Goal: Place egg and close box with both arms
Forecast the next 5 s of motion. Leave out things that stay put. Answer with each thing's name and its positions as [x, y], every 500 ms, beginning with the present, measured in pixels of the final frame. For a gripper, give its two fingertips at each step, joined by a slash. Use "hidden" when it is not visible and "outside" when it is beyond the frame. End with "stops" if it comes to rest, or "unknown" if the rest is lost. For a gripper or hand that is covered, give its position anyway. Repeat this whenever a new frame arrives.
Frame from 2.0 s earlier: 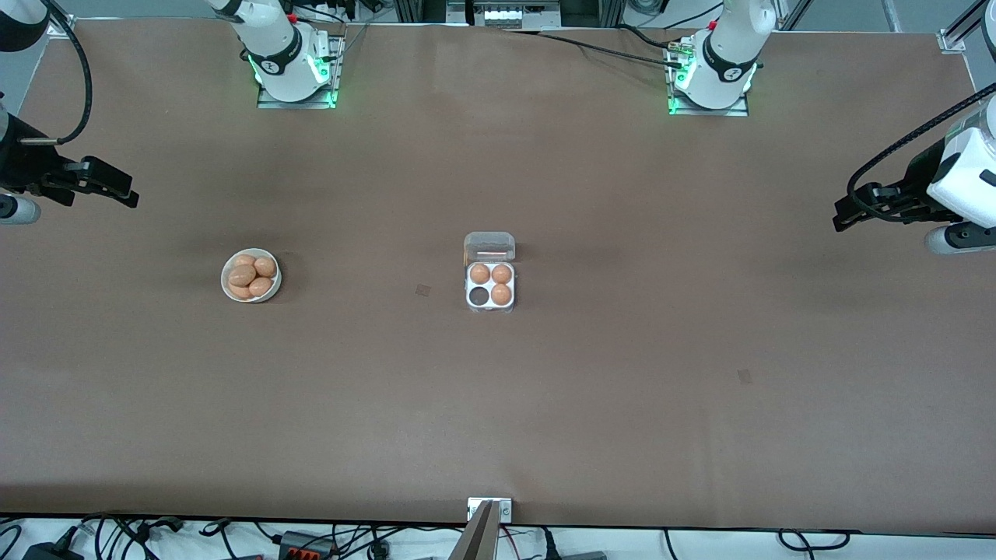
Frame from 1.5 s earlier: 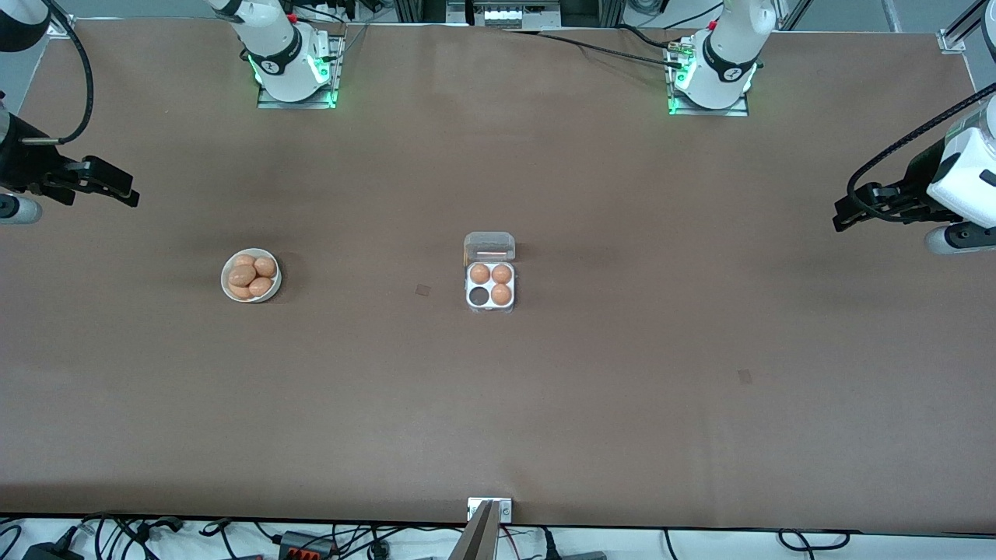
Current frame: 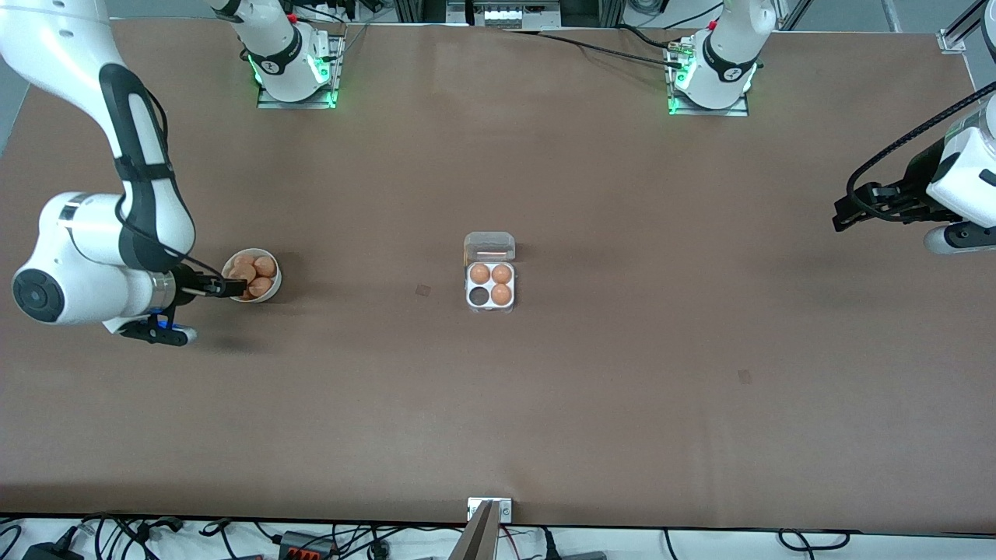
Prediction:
brown egg: [241, 275] [241, 275] [242, 275] [244, 275] [247, 274] [243, 276] [265, 284] [313, 298] [396, 294] [476, 289] hidden
robot's right gripper: [202, 277]/[242, 284] [215, 282]/[252, 290] [222, 280]/[253, 288] [229, 276]/[256, 283] [237, 277]/[252, 281] [234, 276]/[251, 279] [214, 284]/[232, 285] [291, 308]/[311, 305] [399, 318]/[420, 315] [450, 303]/[471, 301] [465, 294]/[484, 293]

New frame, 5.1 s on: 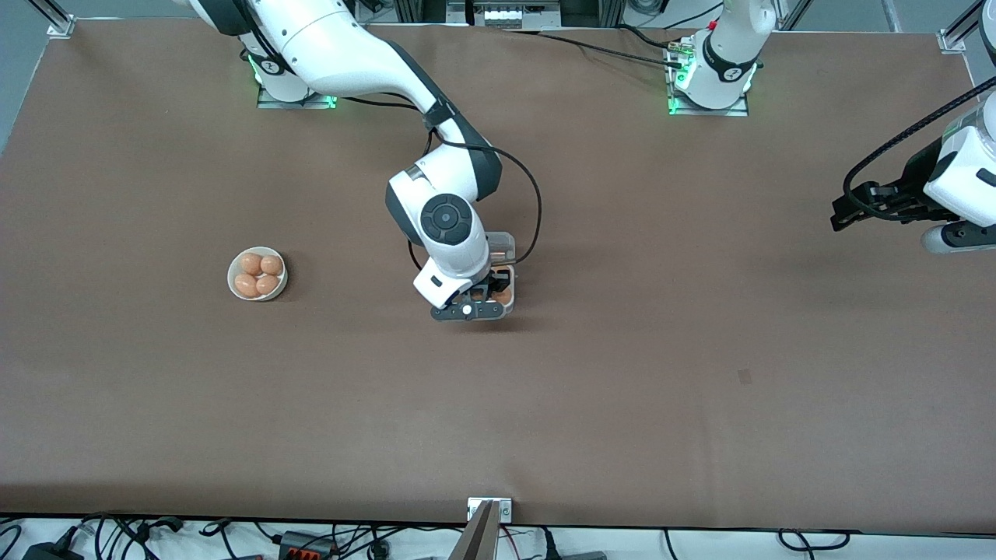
robot's left gripper: [836, 225]/[899, 219] [836, 225]/[899, 219] [836, 225]/[899, 219] [835, 225]/[898, 219] [825, 228]/[885, 223] [842, 229]/[857, 228] [811, 210]/[811, 210] [701, 179]/[701, 179] [583, 187]/[583, 187] [515, 195]/[516, 195] [493, 197]/[493, 197]
robot's right gripper: [467, 294]/[486, 293] [467, 296]/[487, 295] [462, 297]/[492, 296] [404, 303]/[453, 307] [253, 301]/[308, 308] [169, 300]/[222, 314] [62, 273]/[119, 283] [40, 253]/[100, 258] [55, 213]/[115, 218] stops

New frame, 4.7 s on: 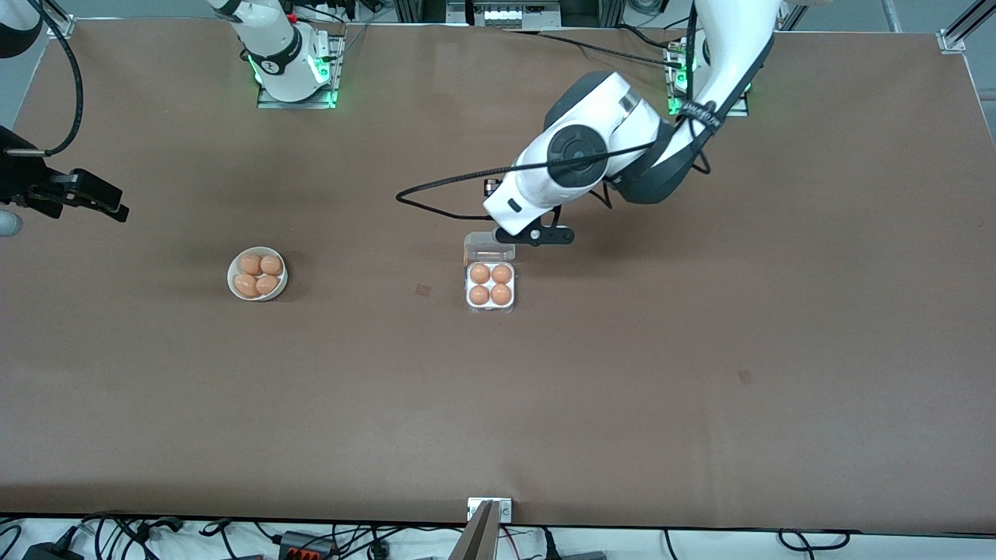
robot's left gripper: [510, 195]/[510, 195] [488, 201]/[488, 201] [480, 200]/[481, 200] [489, 208]/[490, 208] [493, 230]/[493, 230] [491, 263]/[492, 263] [518, 298]/[519, 298] [609, 335]/[609, 334] [720, 327]/[720, 327] [790, 280]/[790, 280] [823, 260]/[823, 260]

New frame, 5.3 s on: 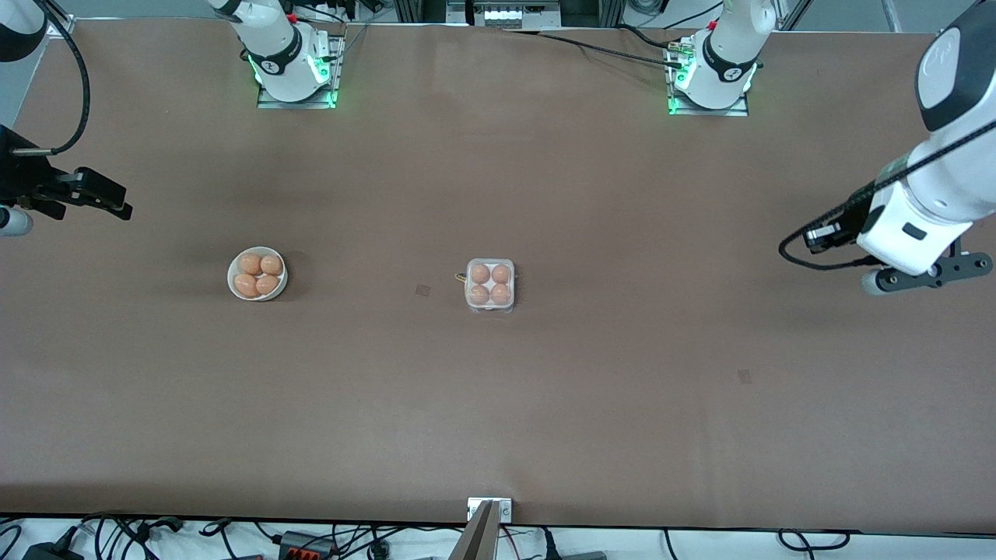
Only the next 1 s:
robot's left gripper: [813, 247]/[814, 247] [809, 240]/[817, 239] [794, 242]/[843, 236]

